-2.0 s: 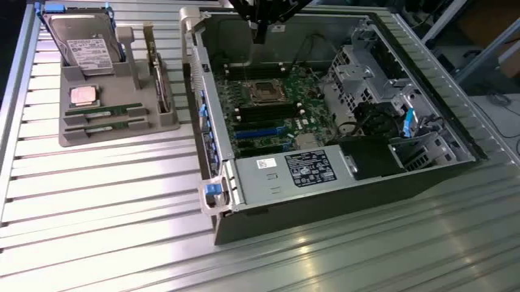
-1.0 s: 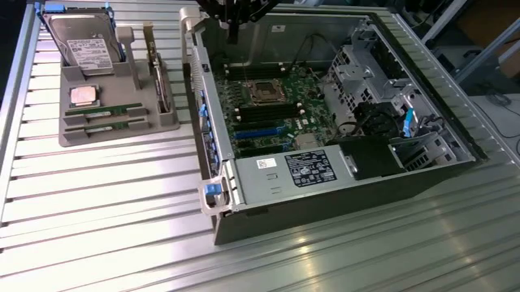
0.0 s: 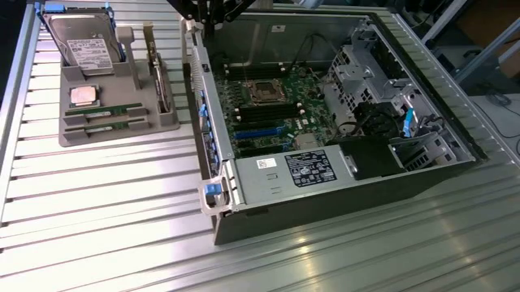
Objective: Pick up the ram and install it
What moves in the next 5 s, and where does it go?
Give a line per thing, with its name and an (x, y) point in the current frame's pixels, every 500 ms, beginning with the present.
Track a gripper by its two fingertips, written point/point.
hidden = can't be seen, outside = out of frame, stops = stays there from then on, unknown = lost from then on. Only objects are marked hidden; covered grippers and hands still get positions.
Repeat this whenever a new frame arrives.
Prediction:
black robot gripper: (206, 44)/(211, 44) (195, 44)/(200, 44) (180, 45)/(186, 45) (162, 45)/(169, 45) (151, 45)/(157, 45) (139, 46)/(145, 46) (128, 46)/(134, 46) (117, 46)/(123, 46) (102, 47)/(109, 47) (93, 47)/(99, 47) (86, 47)/(93, 47)

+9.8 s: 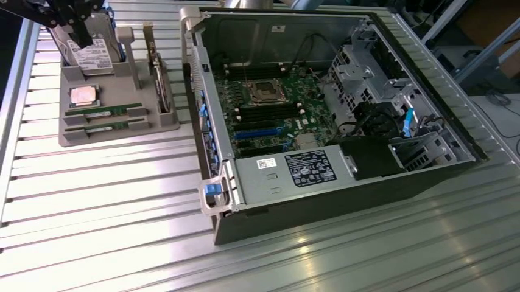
black robot gripper: (83, 47)/(89, 45) (82, 47)/(87, 45) (81, 47)/(87, 45) (80, 48)/(86, 45) (79, 48)/(84, 45) (78, 48)/(83, 45) (77, 48)/(82, 45) (76, 48)/(81, 45) stops

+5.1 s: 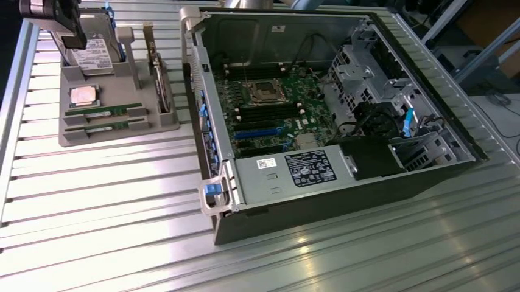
black robot gripper: (76, 49)/(78, 45) (76, 49)/(78, 45) (75, 54)/(76, 50) (75, 55)/(76, 51) (75, 56)/(77, 53) (76, 58)/(78, 55) (78, 61)/(79, 58) (79, 63)/(80, 60) (80, 65)/(81, 62) (81, 68)/(82, 64) (82, 70)/(83, 66)

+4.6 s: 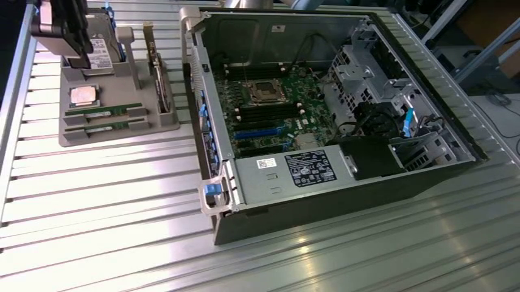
black robot gripper: (81, 68)/(82, 65) (82, 70)/(83, 67) (83, 72)/(83, 69) (84, 74)/(84, 71) (84, 75)/(84, 72) (85, 77)/(85, 74) (86, 78)/(86, 75) (87, 79)/(87, 76) (88, 81)/(88, 77) stops

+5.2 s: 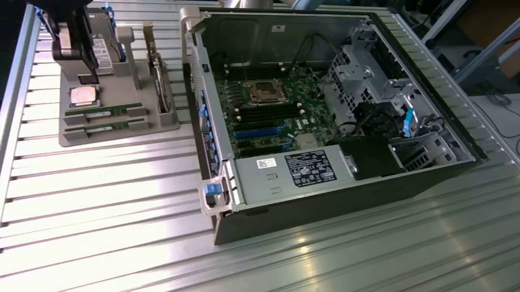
black robot gripper: (90, 84)/(90, 80) (94, 85)/(94, 81) (98, 86)/(98, 83) (101, 87)/(101, 84) (102, 88)/(102, 85) (103, 90)/(103, 87) (104, 92)/(104, 89) (104, 94)/(104, 91) (105, 96)/(105, 93) stops

